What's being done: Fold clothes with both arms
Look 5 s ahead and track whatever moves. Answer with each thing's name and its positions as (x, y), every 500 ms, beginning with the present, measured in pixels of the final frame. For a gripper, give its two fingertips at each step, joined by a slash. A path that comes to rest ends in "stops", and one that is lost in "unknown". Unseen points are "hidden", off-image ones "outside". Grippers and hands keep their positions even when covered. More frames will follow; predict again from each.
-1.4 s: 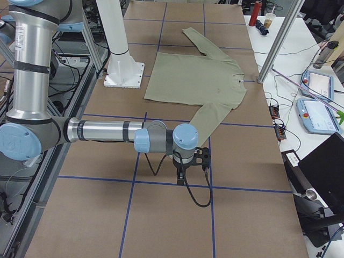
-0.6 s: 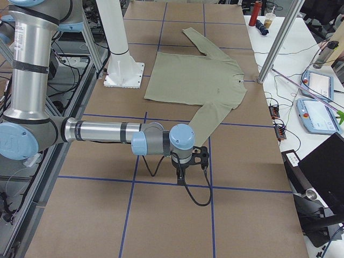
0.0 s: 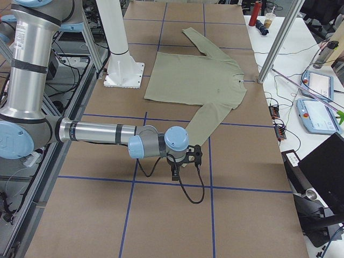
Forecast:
robot's right gripper: (176, 158)/(175, 176) (177, 150)/(175, 167) (177, 149)/(174, 165) (179, 152)/(176, 167) (188, 154)/(184, 169) (187, 155)/(184, 169) (186, 157)/(184, 169) (185, 159)/(183, 169) (185, 158)/(185, 159) (194, 123)/(194, 123) (207, 74)/(206, 75)

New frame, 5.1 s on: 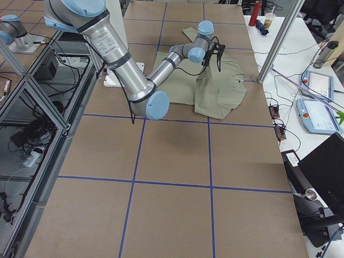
robot's left gripper: outside outside outside outside (195, 5)/(194, 8) (194, 16)/(192, 18) (192, 22)/(190, 25) (192, 25)/(190, 29) (191, 28)/(190, 31) stops
robot's right gripper: (207, 67)/(207, 67) (205, 46)/(205, 46) (205, 45)/(205, 45) (206, 40)/(204, 47) (210, 46)/(204, 57) (208, 64)/(203, 76) (208, 79)/(203, 92) (207, 85)/(202, 98) stops

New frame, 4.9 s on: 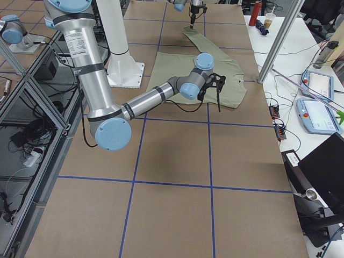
robot's left gripper: (191, 30)/(191, 30) (197, 30)/(197, 30) (201, 49)/(201, 49) (201, 80)/(202, 81) (200, 86)/(202, 86) (191, 70)/(194, 71) (190, 54)/(191, 54) (189, 47)/(189, 48) stops
robot's right gripper: (207, 86)/(202, 99) (207, 98)/(202, 112) (201, 117)/(196, 132) (201, 120)/(196, 135) (202, 119)/(197, 134) (197, 105)/(192, 119) (179, 88)/(173, 100) (159, 84)/(151, 93) (150, 89)/(141, 97) (149, 93)/(141, 100) (148, 97)/(144, 100)

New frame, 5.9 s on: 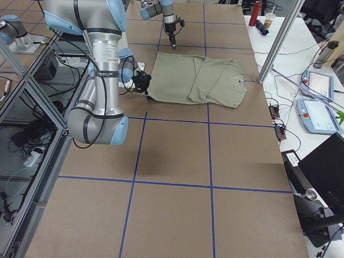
olive green long-sleeved shirt: (195, 80) (195, 80) (195, 80) (195, 80) (195, 80) (195, 80) (195, 79) (193, 78) (191, 76) (198, 78) (202, 78)
robot's left gripper: (173, 48)/(174, 51) (162, 48)/(165, 52) (157, 51)/(160, 55) (157, 51)/(159, 56) (158, 53)/(159, 56) (158, 54)/(159, 56) (159, 53)/(159, 53) (152, 47)/(152, 48) (148, 45)/(148, 45) (166, 39)/(166, 39) (192, 41)/(192, 41)
robot's right gripper: (147, 94)/(147, 95) (148, 94)/(148, 94) (148, 94)/(147, 94) (148, 94)/(148, 94) (148, 94)/(148, 94) (148, 94)/(148, 94) (149, 92)/(149, 93) (147, 91)/(147, 91) (146, 86)/(146, 86) (168, 79)/(167, 79) (198, 86)/(198, 87)

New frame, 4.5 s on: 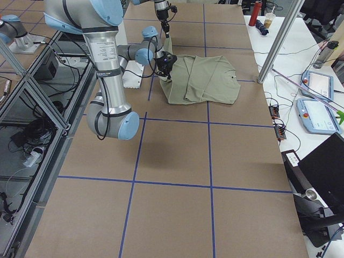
olive green long-sleeved shirt: (198, 78) (203, 78) (207, 78) (211, 78) stops
robot's left gripper: (167, 39)/(167, 39) (193, 41)/(193, 41) (212, 45)/(212, 45) (217, 48)/(217, 48) (218, 49)/(218, 49) (219, 50)/(219, 51) (219, 47)/(221, 50) (217, 40)/(220, 43) stops
robot's right gripper: (169, 79)/(169, 79) (199, 87)/(199, 87) (222, 94)/(221, 95) (229, 98)/(229, 98) (231, 99)/(230, 99) (231, 99)/(231, 99) (232, 91)/(228, 97) (209, 91)/(203, 98) (195, 93)/(189, 100) (197, 97)/(191, 104) (197, 100)/(193, 104)

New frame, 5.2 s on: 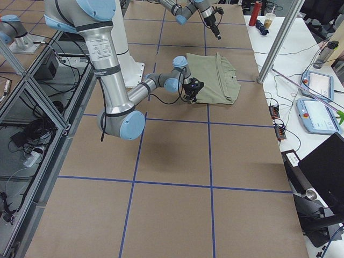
olive green long-sleeved shirt: (212, 79) (204, 83) (196, 88) (181, 92) (173, 94) (171, 94) (171, 94) (171, 94) (172, 93) (181, 89) (191, 85)
robot's left gripper: (217, 38)/(219, 40) (217, 38)/(219, 40) (213, 39)/(214, 41) (199, 43)/(200, 44) (187, 50)/(189, 50) (177, 56)/(180, 58) (175, 61)/(178, 63) (175, 63)/(177, 65) (178, 66)/(179, 66) (192, 61)/(192, 61) (223, 60)/(223, 60)
robot's right gripper: (196, 100)/(195, 102) (191, 99)/(191, 99) (162, 100)/(162, 100) (139, 99)/(139, 99) (128, 93)/(126, 95) (151, 85)/(141, 94) (168, 84)/(159, 94) (169, 84)/(161, 94) stops

